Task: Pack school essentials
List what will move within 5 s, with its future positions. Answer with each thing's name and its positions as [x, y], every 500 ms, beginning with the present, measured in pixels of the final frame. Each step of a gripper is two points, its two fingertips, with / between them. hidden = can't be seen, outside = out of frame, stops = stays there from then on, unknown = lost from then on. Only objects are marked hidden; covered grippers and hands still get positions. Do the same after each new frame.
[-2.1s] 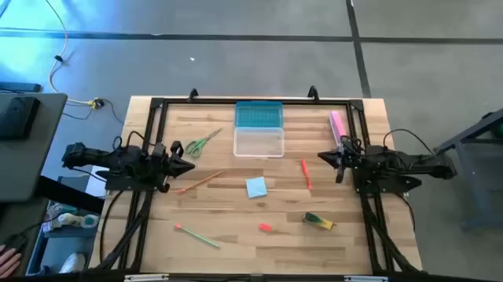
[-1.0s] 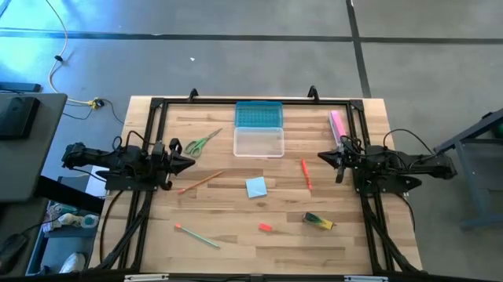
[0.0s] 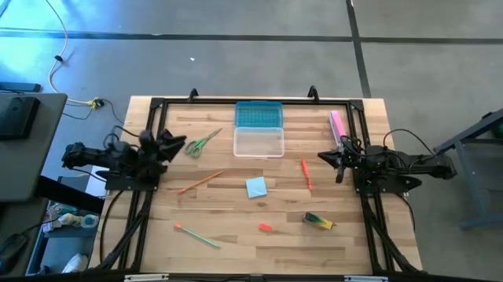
orange pencil: [200, 183] [200, 183] [200, 183] [200, 183] [201, 183] [201, 183] [201, 183] [228, 159] [254, 135] [259, 131] [256, 137]
robot's left gripper: [185, 136]/[184, 141] [190, 139]/[192, 145] [185, 170]/[188, 176] [180, 181]/[184, 188] [178, 187]/[182, 194] [178, 190]/[182, 196] [185, 192]/[185, 192] [215, 176]/[216, 177] [245, 139]/[246, 140] [245, 153]/[246, 154] [239, 150]/[240, 151]

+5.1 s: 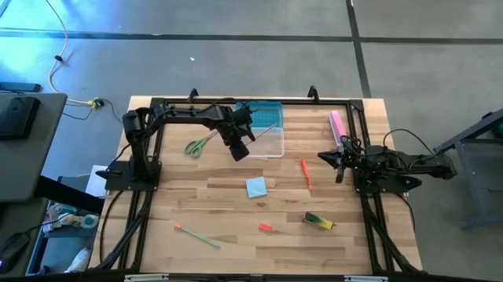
red pen: [307, 174] [307, 174] [307, 174] [307, 174] [307, 174] [307, 174] [307, 174] [307, 174] [292, 160] [277, 146] [262, 132]
robot's left gripper: [238, 149]/[239, 150] [238, 147]/[240, 151] [238, 142]/[239, 145] [241, 163]/[242, 166] [233, 165]/[234, 167] [223, 146]/[225, 148] [218, 145]/[220, 149] [218, 145]/[219, 149] [218, 145]/[219, 149] [216, 139]/[217, 142] [214, 136]/[215, 139]
robot's right gripper: [318, 154]/[318, 154] [317, 154]/[317, 154] [317, 154]/[317, 154] [318, 152]/[318, 151] [320, 155]/[322, 152] [305, 163]/[311, 160] [301, 167]/[308, 165] [300, 170]/[306, 168] [302, 170]/[304, 170] [271, 163]/[273, 162] [253, 129]/[254, 128]

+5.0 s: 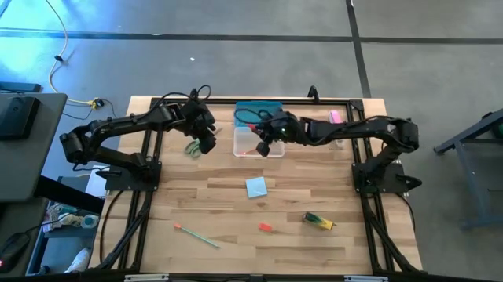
red pen: [262, 132] [263, 143] [260, 147] stops
green scissors: [201, 143] [201, 143] [201, 143] [201, 143] [202, 143] [204, 141] [206, 138] [222, 130] [246, 128] [253, 137] [255, 140]
robot's left gripper: [214, 136]/[215, 139] [213, 136]/[215, 139] [208, 137]/[210, 140] [193, 140]/[198, 145] [190, 145]/[195, 149] [190, 149]/[194, 152] [192, 150]/[193, 151] [211, 136]/[212, 138] [242, 127]/[243, 130] [240, 140]/[240, 143] [243, 139]/[243, 142]
robot's right gripper: [253, 129]/[254, 128] [256, 143]/[256, 141] [256, 145]/[258, 139] [251, 135]/[256, 128] [246, 122]/[251, 115] [247, 121]/[252, 114] [249, 120]/[254, 112] [265, 102]/[271, 95] [279, 85]/[287, 80] [282, 88]/[289, 82] [282, 88]/[290, 83]

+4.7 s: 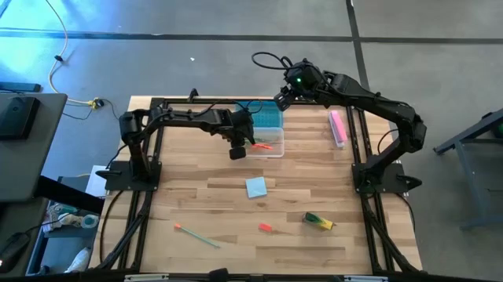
robot's left gripper: [243, 139]/[243, 142] [243, 136]/[244, 141] [238, 130]/[239, 137] [216, 137]/[218, 143] [208, 145]/[210, 151] [203, 145]/[206, 152] [201, 152]/[204, 159] [198, 152]/[201, 159] [198, 152]/[200, 159] [197, 152]/[200, 158] [190, 155]/[193, 162]
robot's right gripper: [282, 88]/[290, 83] [282, 88]/[290, 83] [277, 100]/[284, 95] [270, 133]/[276, 128] [262, 174]/[267, 166] [263, 214]/[265, 204] [264, 232]/[268, 220] [263, 233]/[267, 223] [264, 230]/[267, 221] [267, 229]/[268, 226] [264, 228]/[265, 225]

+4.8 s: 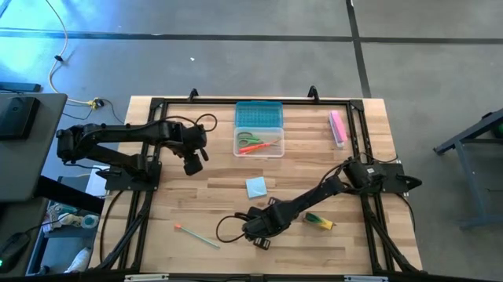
robot's left gripper: [194, 153]/[196, 159] [189, 156]/[192, 163] [189, 156]/[192, 163] [188, 156]/[190, 163] [188, 159]/[190, 166] [189, 163]/[189, 171] [180, 187]/[177, 195] [177, 211]/[174, 219] [180, 220]/[177, 229] [181, 223]/[179, 230] [185, 226]/[184, 228]
robot's right gripper: [267, 229]/[268, 226] [254, 217]/[256, 215] [247, 165]/[248, 163] [258, 139]/[259, 137] [263, 139]/[265, 136] [266, 137]/[271, 130] [266, 128]/[272, 123] [265, 135]/[271, 129] [264, 142]/[270, 135] [266, 143]/[272, 136] [274, 140]/[280, 134]

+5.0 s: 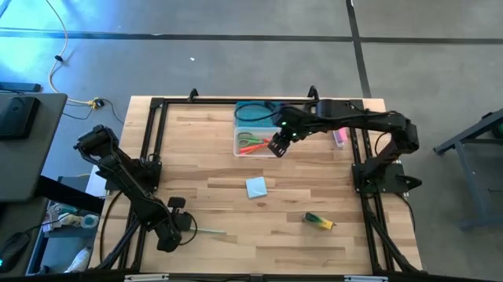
green pencil with red cap: [201, 230] [223, 176] [241, 138] [252, 124] [257, 134] [258, 143] [259, 150] stops
robot's left gripper: [185, 226]/[184, 228] [215, 193]/[215, 194] [236, 140]/[236, 141] [237, 129]/[237, 130] [241, 144]/[242, 145] [240, 148]/[241, 151] [236, 145]/[238, 149] [233, 142]/[234, 147] [223, 156]/[223, 161] [212, 160]/[211, 166] [206, 164]/[204, 168]
robot's right gripper: [274, 140]/[280, 134] [289, 126]/[296, 120] [292, 114]/[300, 109] [294, 106]/[303, 102] [295, 105]/[304, 101] [295, 106]/[304, 102] [295, 107]/[304, 103] [292, 112]/[300, 107] [267, 134]/[272, 126] [253, 166]/[255, 157] [250, 169]/[254, 161]

